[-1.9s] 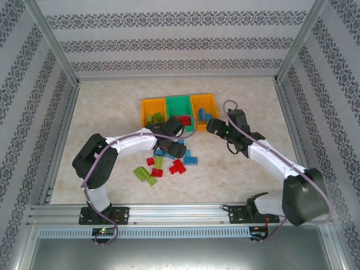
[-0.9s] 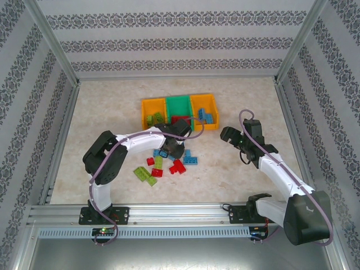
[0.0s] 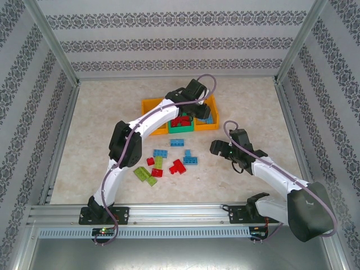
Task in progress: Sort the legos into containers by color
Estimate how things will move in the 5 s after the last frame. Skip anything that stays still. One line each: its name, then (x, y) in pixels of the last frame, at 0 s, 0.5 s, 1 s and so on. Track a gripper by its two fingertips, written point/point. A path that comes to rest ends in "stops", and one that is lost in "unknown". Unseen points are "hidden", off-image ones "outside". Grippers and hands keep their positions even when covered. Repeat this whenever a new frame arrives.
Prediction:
blue lego brick: (190, 161) (190, 161) (190, 161) hidden hidden hidden hidden (201, 118) stops
robot's left gripper: (202, 113)/(206, 114) (201, 107)/(212, 109) (189, 111)/(207, 114) (172, 113)/(192, 117) (163, 117)/(183, 121) (154, 127)/(174, 131) (156, 143)/(174, 151) (156, 150)/(173, 159) (170, 150)/(187, 157) (182, 149)/(196, 152) (187, 150)/(194, 152)
robot's right gripper: (214, 147)/(230, 151) (205, 151)/(221, 154) (184, 156)/(201, 156) (182, 160)/(199, 159) (186, 160)/(198, 159) (197, 141)/(209, 142) (203, 110)/(214, 112) (199, 108)/(213, 111) (200, 112)/(215, 115) (206, 116)/(222, 119) (212, 119)/(229, 122)

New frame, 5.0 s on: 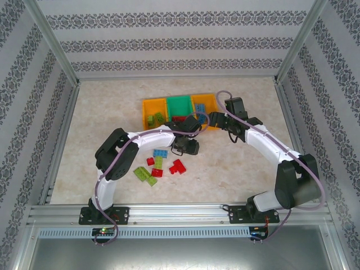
red lego brick: (179, 167) (179, 167) (179, 167) (179, 167) (179, 167) (179, 167) (181, 163) (186, 153) (188, 126) (184, 109) (178, 107)
robot's left gripper: (187, 150)/(194, 152) (192, 149)/(197, 150) (201, 128)/(206, 130) (196, 112)/(204, 113) (191, 112)/(208, 115) (175, 111)/(193, 113) (164, 122)/(182, 122) (153, 128)/(172, 129) (147, 135)/(166, 138) (157, 150)/(173, 161) (164, 165)/(175, 177)
robot's right gripper: (213, 119)/(229, 123) (215, 121)/(231, 125) (218, 124)/(235, 128) (220, 135)/(236, 138) (194, 155)/(209, 150) (180, 178)/(192, 166) (178, 175)/(187, 166) (185, 168)/(190, 165) (190, 130)/(195, 129) (183, 113)/(188, 114) (180, 109)/(189, 111)

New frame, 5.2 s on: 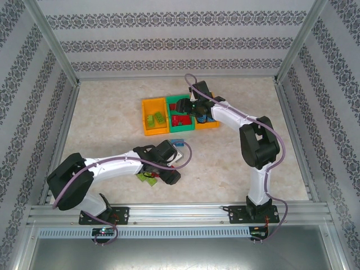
small red lego brick: (171, 170) hidden hidden hidden hidden hidden hidden hidden (184, 110) stops
robot's left gripper: (165, 166)/(176, 178) (167, 168)/(176, 177) (170, 170)/(174, 175) (174, 167)/(178, 170) (190, 150)/(193, 153) (186, 112)/(190, 113) (178, 104)/(192, 106) (162, 105)/(181, 108) (140, 123)/(159, 124) (136, 125)/(156, 127) (135, 128)/(155, 129)
robot's right gripper: (179, 108)/(189, 111) (182, 111)/(193, 114) (192, 111)/(204, 114) (212, 120)/(224, 125) (219, 137)/(232, 142) (218, 148)/(231, 151) (213, 151)/(226, 153) (187, 151)/(201, 144) (175, 148)/(188, 139) (172, 149)/(183, 140) (175, 148)/(181, 142)

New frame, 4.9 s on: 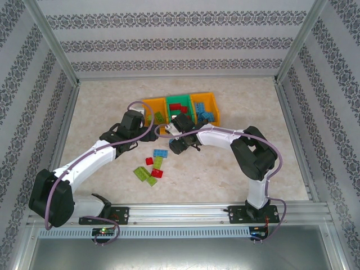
blue lego brick: (176, 142) (177, 142) (188, 131) (202, 113) hidden (209, 105) (209, 105) (209, 105) (209, 105) hidden hidden
robot's left gripper: (135, 128)/(155, 129) (134, 129)/(154, 130) (133, 133)/(153, 133) (133, 139)/(153, 140) (140, 148)/(159, 151) (149, 148)/(168, 153) (153, 150)/(170, 154) (157, 152)/(169, 155) (172, 144)/(183, 147) (200, 115)/(211, 117) (200, 102)/(211, 103)
robot's right gripper: (175, 148)/(182, 141) (177, 148)/(180, 145) (185, 139)/(188, 136) (203, 115)/(207, 115) (204, 109)/(213, 111) (206, 114)/(218, 117) (213, 116)/(226, 120) (221, 118)/(234, 123) (225, 127)/(239, 132) (226, 138)/(240, 144) (218, 143)/(232, 147)

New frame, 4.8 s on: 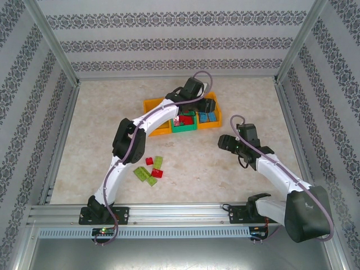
red lego brick: (157, 173) (157, 173) (157, 173) (157, 173) (157, 172) (157, 171) (158, 166) (169, 147) (179, 128) (186, 117) (185, 117)
robot's left gripper: (202, 105)/(212, 106) (197, 102)/(214, 102) (182, 106)/(199, 106) (148, 124)/(165, 121) (135, 128)/(152, 124) (132, 132)/(150, 127) (131, 135)/(148, 130) (128, 139)/(145, 134) (129, 151)/(147, 148) (132, 159)/(150, 156) (135, 161)/(152, 157)
robot's right gripper: (222, 141)/(236, 145) (215, 145)/(229, 147) (188, 157)/(201, 150) (165, 174)/(173, 162) (156, 178)/(163, 166) (155, 175)/(159, 168) (161, 173)/(164, 168) (176, 149)/(181, 145) (182, 118)/(188, 118) (181, 113)/(192, 114) (181, 115)/(192, 116)

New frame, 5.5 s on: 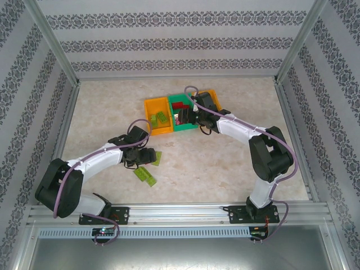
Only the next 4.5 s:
small red lego brick: (147, 160) hidden hidden hidden hidden hidden hidden hidden (183, 112) (183, 112)
robot's left gripper: (138, 162)/(152, 159) (140, 160)/(152, 158) (139, 161)/(149, 160) (141, 160)/(150, 159) (144, 157)/(149, 157) (162, 122)/(168, 122) (181, 108)/(187, 107) (167, 112)/(185, 112) (145, 149)/(164, 153) (149, 158)/(162, 162)
robot's right gripper: (181, 116)/(193, 117) (184, 118)/(196, 119) (184, 119)/(196, 120) (184, 118)/(196, 120) (188, 116)/(201, 117) (201, 132)/(214, 134) (198, 144)/(212, 145) (194, 146)/(208, 146) (199, 140)/(214, 141) (203, 143)/(218, 144)

